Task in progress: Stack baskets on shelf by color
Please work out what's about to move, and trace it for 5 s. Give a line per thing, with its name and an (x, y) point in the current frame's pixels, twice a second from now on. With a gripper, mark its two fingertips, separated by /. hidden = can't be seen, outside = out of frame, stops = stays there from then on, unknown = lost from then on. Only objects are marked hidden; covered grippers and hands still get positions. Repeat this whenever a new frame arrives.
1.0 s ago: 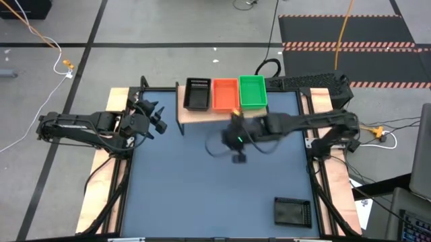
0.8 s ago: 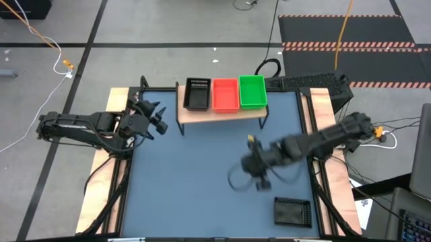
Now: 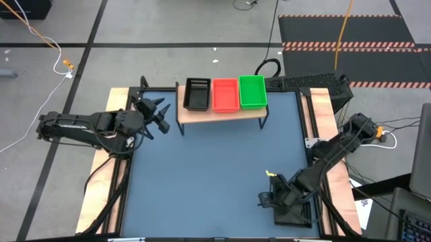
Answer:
black plastic basket: (292, 212) (293, 212) (264, 210) (227, 175) (202, 109) (197, 86) (198, 86) (198, 91) stops
robot's left gripper: (165, 99)/(170, 104) (165, 98)/(170, 104) (165, 98)/(170, 104) (165, 98)/(170, 103) (162, 97)/(167, 102) (162, 97)/(167, 102) (162, 97)/(167, 102) (162, 97)/(167, 102) (162, 97)/(167, 102) (166, 110)/(170, 117) (161, 113)/(164, 120)
robot's right gripper: (269, 205)/(273, 204) (272, 205)/(276, 205) (269, 210)/(269, 210) (230, 199)/(230, 198) (204, 120)/(204, 120) (196, 99)/(196, 99) (197, 97)/(197, 96) (194, 98)/(195, 92) (199, 104)/(200, 98) (229, 133)/(229, 129) (257, 135)/(257, 135)

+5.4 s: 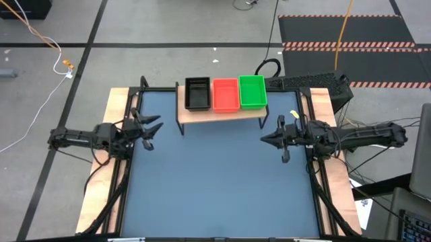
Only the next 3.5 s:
robot's left gripper: (161, 117)/(163, 123) (159, 119)/(162, 125) (162, 121)/(164, 127) (163, 123)/(165, 129) (167, 128)/(169, 134) stops
robot's right gripper: (260, 139)/(260, 139) (269, 139)/(269, 139) (267, 142)/(267, 142) stops

